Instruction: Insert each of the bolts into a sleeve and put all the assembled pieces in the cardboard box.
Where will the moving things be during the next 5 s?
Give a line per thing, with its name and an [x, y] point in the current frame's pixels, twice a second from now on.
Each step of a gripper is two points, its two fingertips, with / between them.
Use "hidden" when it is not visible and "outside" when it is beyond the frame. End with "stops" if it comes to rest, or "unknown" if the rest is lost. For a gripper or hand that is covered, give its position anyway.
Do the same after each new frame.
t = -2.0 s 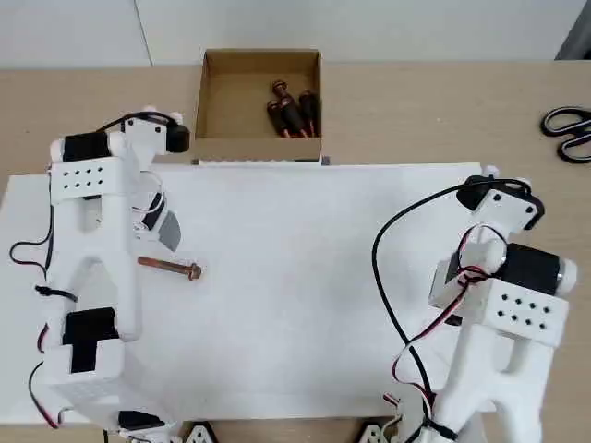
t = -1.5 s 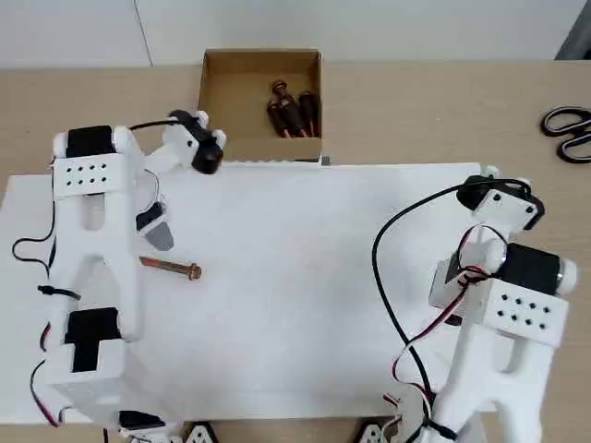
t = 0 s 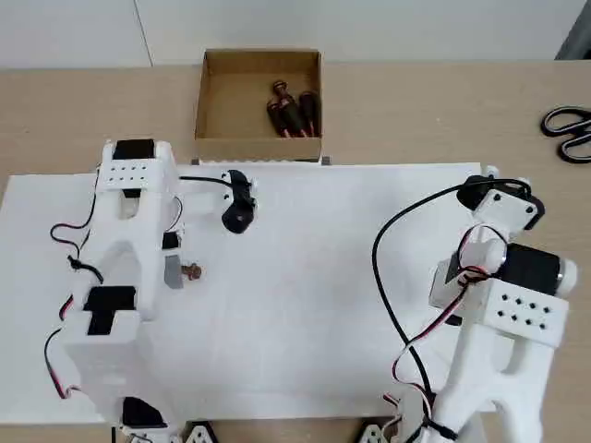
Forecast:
rusty flanged bolt: [170, 267] [170, 266] [171, 265] [170, 232] [171, 179] [164, 196] [156, 229] [159, 246] [189, 251] [217, 248] [233, 251]
left gripper: [175, 287]/[170, 249] [176, 279]/[172, 253] [176, 270]/[173, 258] [179, 236]/[175, 225] [181, 181]/[174, 170] [177, 192]/[163, 186] [165, 215]/[149, 220] [163, 228]/[147, 237] [191, 233]/[176, 243] [220, 231]/[205, 241] [238, 235]/[222, 244]
right gripper: [445, 280]/[454, 285] [445, 280]/[454, 285] [445, 280]/[454, 285] [445, 280]/[454, 285] [445, 281]/[455, 286] [437, 284]/[455, 285] [399, 271]/[447, 264] [321, 277]/[370, 254] [265, 299]/[306, 260] [256, 303]/[291, 262] [257, 301]/[294, 259]

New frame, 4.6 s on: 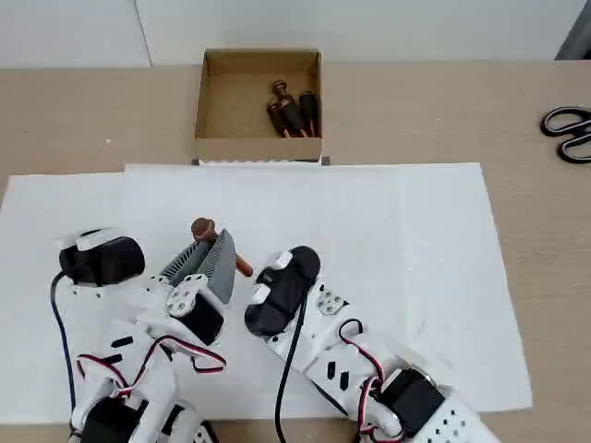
rusty flanged bolt: [222, 247] [235, 252] [245, 266] [253, 278] [255, 276] [262, 283] [288, 267] [317, 244] [347, 222] [341, 153] [306, 106]
left gripper: [225, 230]/[210, 240] [241, 236]/[225, 245] [252, 251]/[236, 259] [261, 263]/[244, 270] [261, 266]/[242, 268] [263, 274]/[231, 258] [240, 277]/[211, 262] [211, 278]/[189, 270] [181, 279]/[168, 278] [175, 280]/[163, 280] [175, 280]/[163, 280]
right gripper: [256, 303]/[290, 262] [258, 300]/[295, 258] [255, 300]/[292, 259] [253, 299]/[286, 262] [257, 292]/[273, 276] [261, 291]/[272, 280] [282, 271]/[295, 262] [307, 246]/[322, 238] [333, 221]/[350, 214] [329, 149]/[345, 144] [297, 101]/[312, 96]

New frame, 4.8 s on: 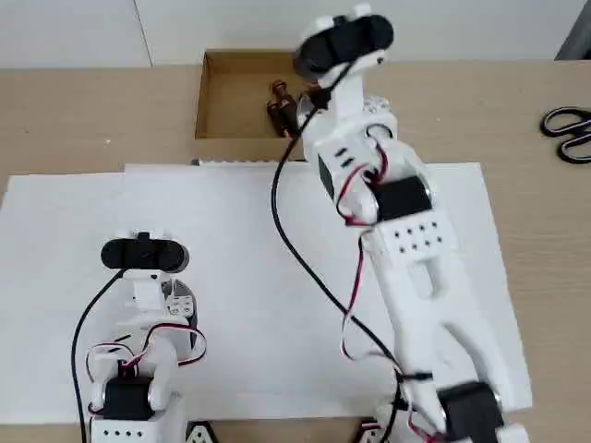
rusty flanged bolt: [318, 109] [289, 102] [283, 110] [278, 123] [275, 137] stops
right gripper: [307, 104]/[323, 100] [282, 96]/[295, 90] [276, 103]/[288, 95] [269, 107]/[285, 85] [272, 105]/[293, 69] [290, 97]/[309, 76] [326, 119]/[344, 109] [391, 184]/[406, 181] [404, 250]/[418, 249] [395, 273]/[407, 271] [394, 272]/[406, 271]

